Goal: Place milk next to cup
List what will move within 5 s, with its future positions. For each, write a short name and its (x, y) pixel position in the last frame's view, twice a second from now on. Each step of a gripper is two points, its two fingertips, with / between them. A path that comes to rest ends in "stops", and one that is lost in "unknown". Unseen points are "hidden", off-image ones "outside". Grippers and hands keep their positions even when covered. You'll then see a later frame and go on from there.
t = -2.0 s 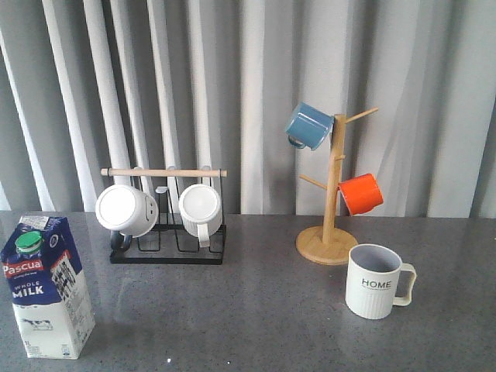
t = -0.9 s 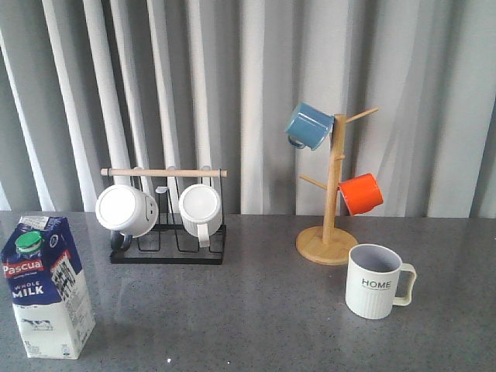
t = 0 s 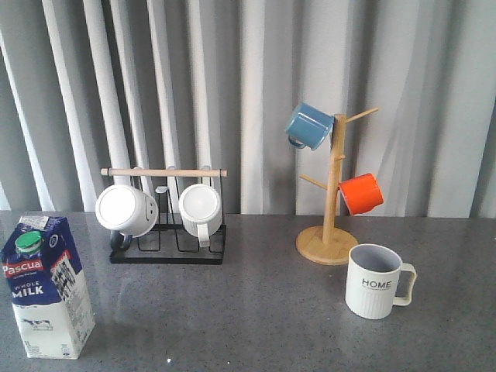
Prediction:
white HOME mug: (377, 281) (377, 281) (377, 281) (377, 281) (377, 281) (377, 281) (377, 281) (377, 281) (343, 289) (288, 301) (266, 306)
robot's left gripper: outside (8, 244)/(8, 244) outside/(23, 231) outside/(30, 230) stops
robot's right gripper: outside outside (480, 277)/outside (463, 290)/outside (420, 296)/(462, 290) (414, 291)/(453, 290) (417, 286)/(455, 287) (405, 283)/(440, 282) (398, 270)/(400, 270) (303, 278)/(305, 278) (290, 295)/(303, 294)

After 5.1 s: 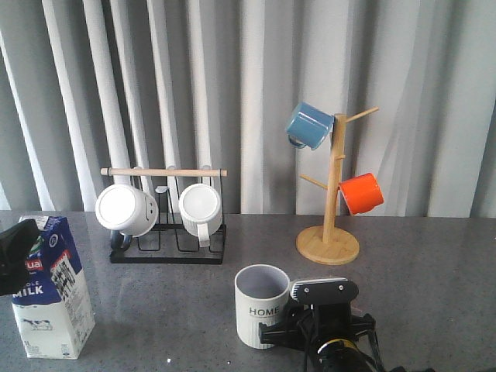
blue and white milk carton: (49, 288) (49, 288) (49, 288) (49, 288) (49, 288) (49, 288) (49, 288) (60, 271) (78, 242) (118, 244) (172, 266)
robot's left gripper: outside/(30, 230) outside/(30, 230) outside/(30, 230) outside/(30, 230) outside/(30, 230) outside/(28, 195) (29, 259)/(76, 252) (49, 251)/(72, 248) (48, 236)/(71, 235) (106, 189)/(131, 186) (179, 236)/(202, 234)
robot's right gripper: (291, 299)/(307, 298) (318, 297)/(339, 293) (425, 217)/(431, 215) (450, 209)/(450, 209) stops

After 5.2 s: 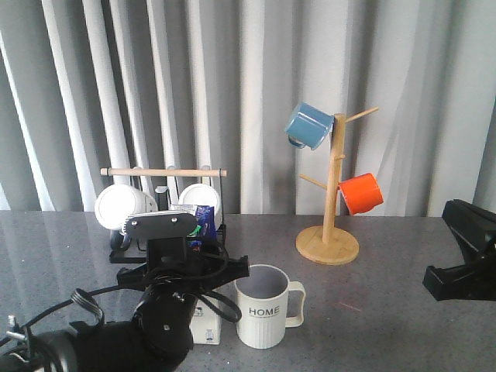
robot's left gripper: (186, 245)/(210, 243) (187, 245)/(210, 241) (190, 253)/(213, 250) (190, 253)/(213, 250) (182, 249)/(223, 245) (175, 165)/(226, 164) (118, 125)/(122, 124) (83, 160)/(83, 160) (69, 276)/(69, 276) outside outside

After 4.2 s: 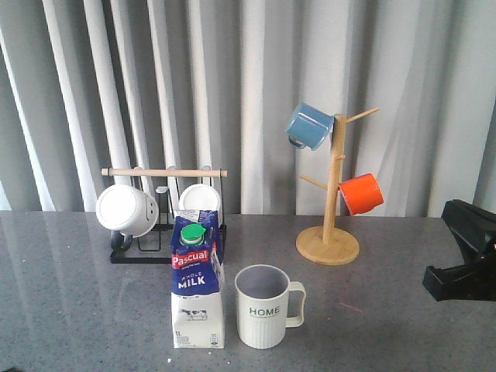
robot's right gripper: (450, 209)/(450, 209) (450, 209)/(450, 209) (450, 210)/(450, 210) (450, 210)/(450, 210) (450, 210)/(450, 210) outside outside outside outside outside unknown

